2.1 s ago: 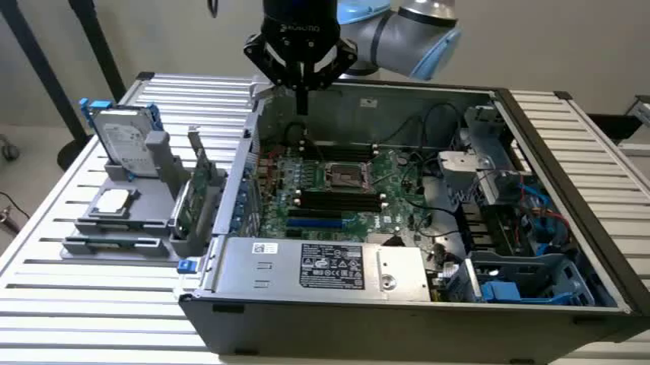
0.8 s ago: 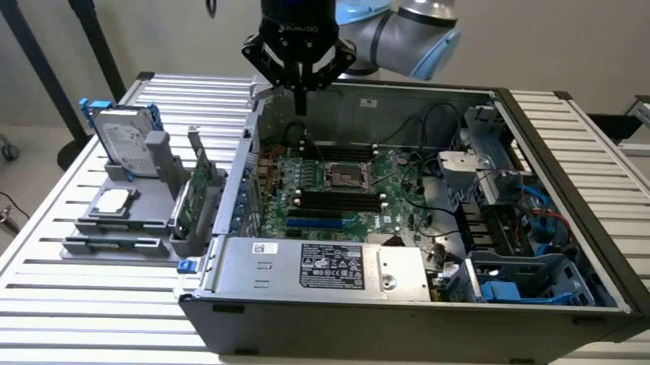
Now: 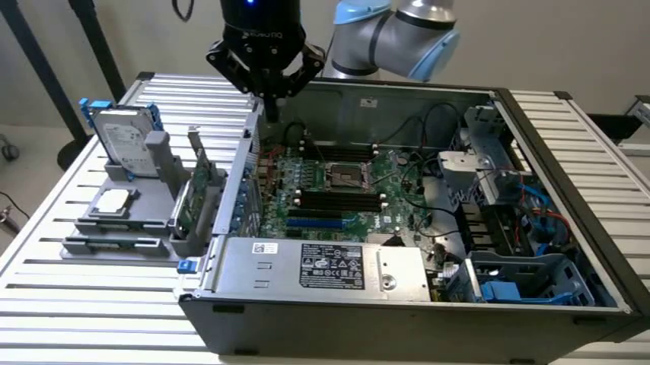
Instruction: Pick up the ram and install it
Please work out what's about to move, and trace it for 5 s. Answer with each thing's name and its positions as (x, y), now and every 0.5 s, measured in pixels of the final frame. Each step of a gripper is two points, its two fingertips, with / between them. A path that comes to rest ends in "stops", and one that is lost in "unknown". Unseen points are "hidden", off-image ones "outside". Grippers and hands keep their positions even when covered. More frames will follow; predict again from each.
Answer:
gripper: (273, 118)/(273, 118) (255, 120)/(254, 120) (237, 123)/(236, 123) (218, 125)/(218, 125) (200, 126)/(199, 126) (181, 127)/(181, 127) (163, 128)/(163, 128) (145, 130)/(144, 129) (126, 131)/(126, 131) (111, 132)/(110, 132) (103, 134)/(102, 134)

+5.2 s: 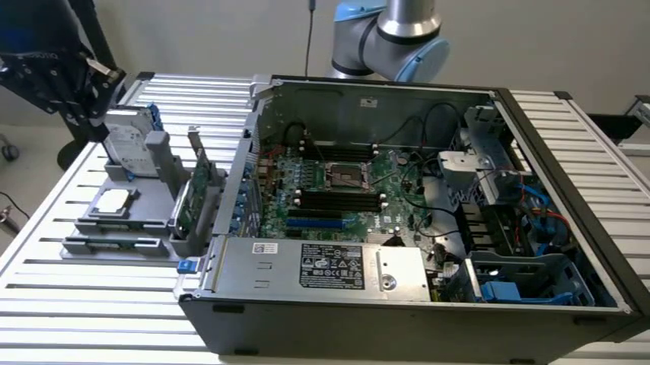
gripper: (101, 136)/(101, 136) (98, 140)/(98, 140) (96, 142)/(96, 142) (95, 143)/(95, 143) (93, 145)/(93, 145) (82, 148)/(82, 148) stops

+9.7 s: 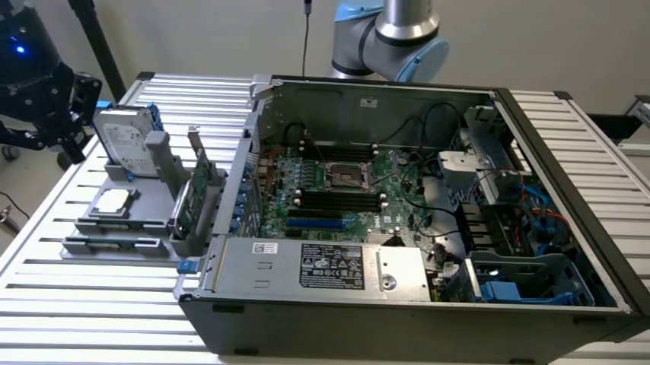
gripper: (76, 158)/(76, 158) (76, 159)/(76, 160) (76, 161)/(76, 161) (77, 163)/(77, 164) (78, 166)/(78, 167) (79, 170)/(79, 170) (79, 173)/(79, 173) (83, 176)/(82, 176) (85, 180)/(84, 180) (88, 184)/(86, 188) (93, 185)/(84, 200)

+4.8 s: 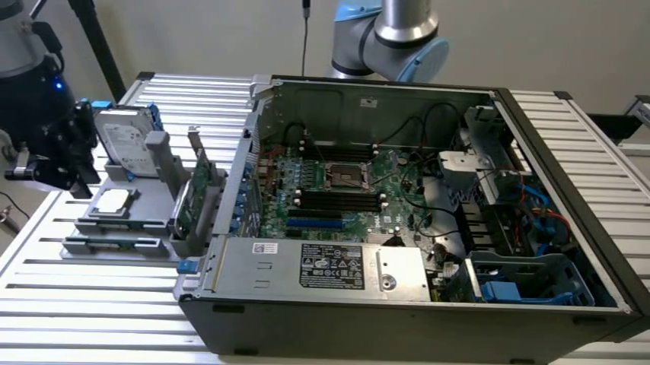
gripper: (91, 184)/(85, 196) (94, 188)/(86, 203) (98, 191)/(87, 210) (100, 196)/(90, 215) (102, 201)/(92, 221) (105, 206)/(95, 226) (110, 211)/(99, 231) (113, 214)/(102, 234) (116, 218)/(105, 238) (119, 222)/(108, 242) (121, 226)/(110, 246)

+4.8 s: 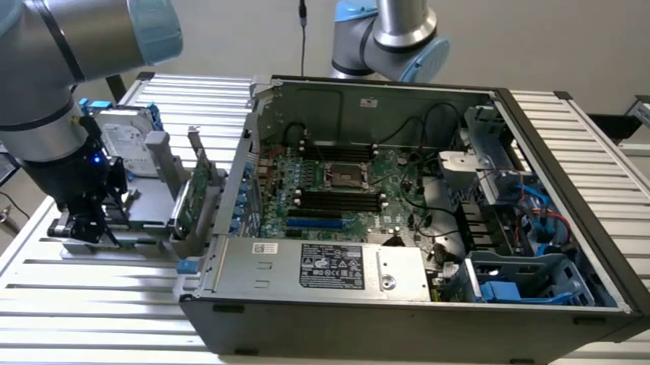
gripper: (120, 224)/(109, 244) (122, 228)/(111, 248) (123, 230)/(113, 250) (124, 231)/(114, 251) stops

